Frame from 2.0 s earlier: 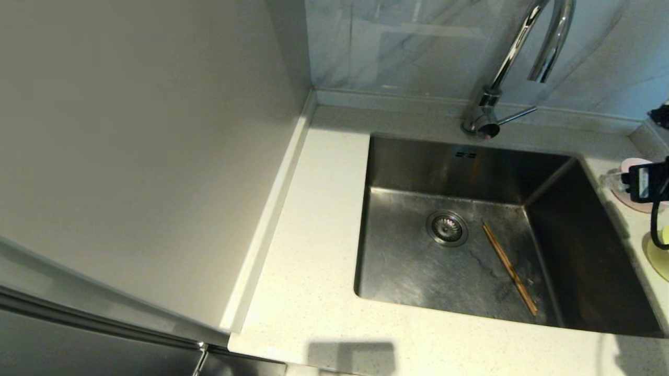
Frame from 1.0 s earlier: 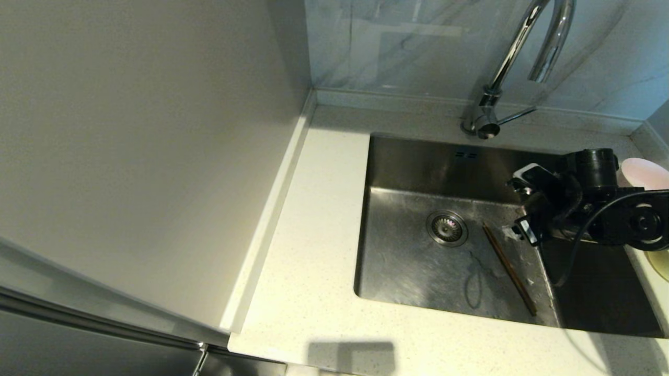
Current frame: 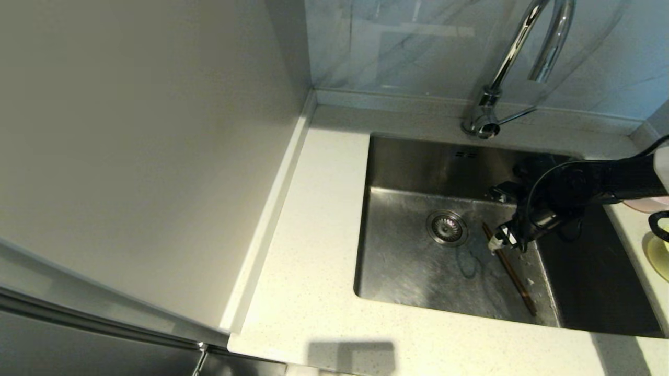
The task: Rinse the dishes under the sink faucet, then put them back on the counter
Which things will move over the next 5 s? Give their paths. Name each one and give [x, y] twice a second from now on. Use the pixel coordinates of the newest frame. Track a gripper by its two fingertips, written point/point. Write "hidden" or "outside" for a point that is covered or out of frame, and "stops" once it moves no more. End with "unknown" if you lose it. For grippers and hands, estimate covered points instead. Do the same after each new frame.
robot's right gripper: [495, 247]/[531, 232] [494, 247]/[533, 240] [492, 257]/[527, 249] [487, 259]/[521, 250] [488, 262]/[521, 254] [488, 264]/[521, 256] [502, 262]/[510, 260] [508, 256]/[509, 256] [513, 246]/[514, 245] [506, 237]/[519, 233] [497, 244]/[524, 237]

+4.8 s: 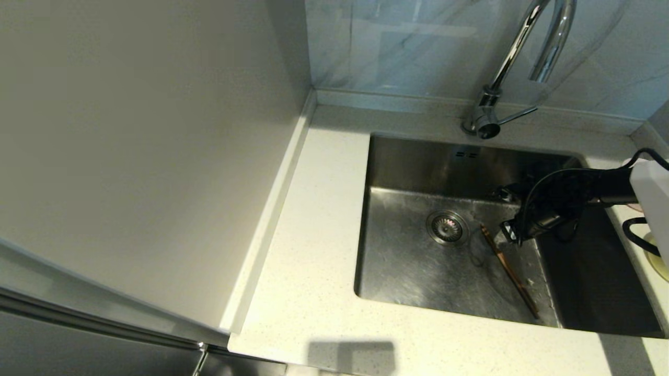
pair of wooden chopsticks: [509, 270] [509, 270] [509, 270] [509, 270] [509, 270] [509, 270] [508, 270] [520, 264] [536, 252] [561, 218] [587, 187]
robot's right gripper: [500, 241]/[523, 235] [493, 247]/[522, 238] [487, 253]/[518, 243] [483, 257]/[515, 247] [482, 260]/[514, 250] [491, 259]/[507, 254] [498, 256]/[501, 256] [511, 249]/[514, 248] [526, 231]/[529, 230] [554, 195]/[557, 195] [591, 180]/[595, 180]

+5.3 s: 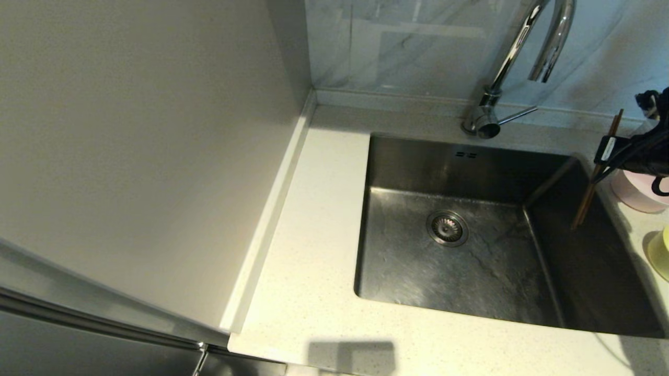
pair of wooden chopsticks: [599, 170] [650, 116] [658, 110] [659, 105] [666, 76] hidden hidden hidden [668, 119] hidden hidden
robot's right gripper: [607, 156]/[611, 157] outside outside outside outside outside outside outside outside outside outside

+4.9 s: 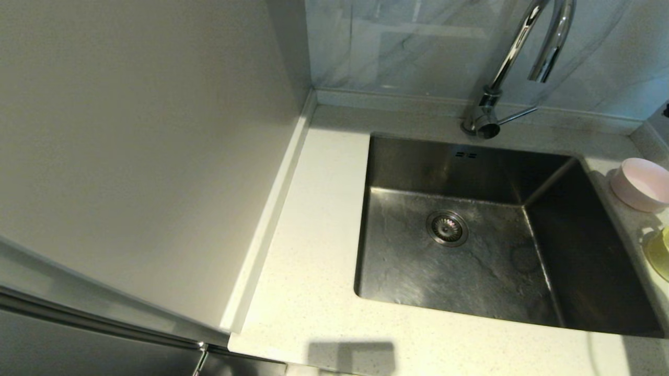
pair of wooden chopsticks: hidden [668, 158] [668, 164] [666, 170] [663, 177] [655, 184] stops
robot's right gripper: outside outside outside outside outside [658, 189]/outside [651, 190]/outside [649, 190]/outside [640, 183]/outside outside outside

